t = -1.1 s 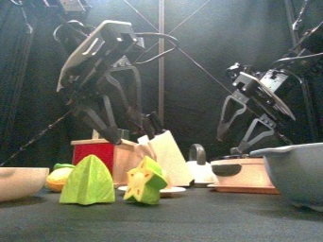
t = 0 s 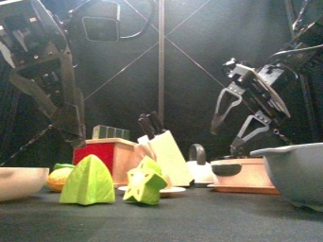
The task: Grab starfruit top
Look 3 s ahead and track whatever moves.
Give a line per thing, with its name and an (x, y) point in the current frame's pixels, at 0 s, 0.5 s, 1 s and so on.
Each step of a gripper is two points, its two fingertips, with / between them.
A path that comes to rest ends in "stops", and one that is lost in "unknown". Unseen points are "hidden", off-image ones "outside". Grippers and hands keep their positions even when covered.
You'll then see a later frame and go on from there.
left gripper: (78, 148)/(83, 146) (71, 162)/(79, 161) (77, 173)/(85, 170) (75, 182)/(86, 176) (76, 188)/(86, 182) (74, 195)/(85, 187) (77, 196)/(85, 190)
right gripper: (213, 134)/(233, 153) (213, 137)/(232, 154) (213, 140)/(233, 154) (213, 141)/(233, 154) stops

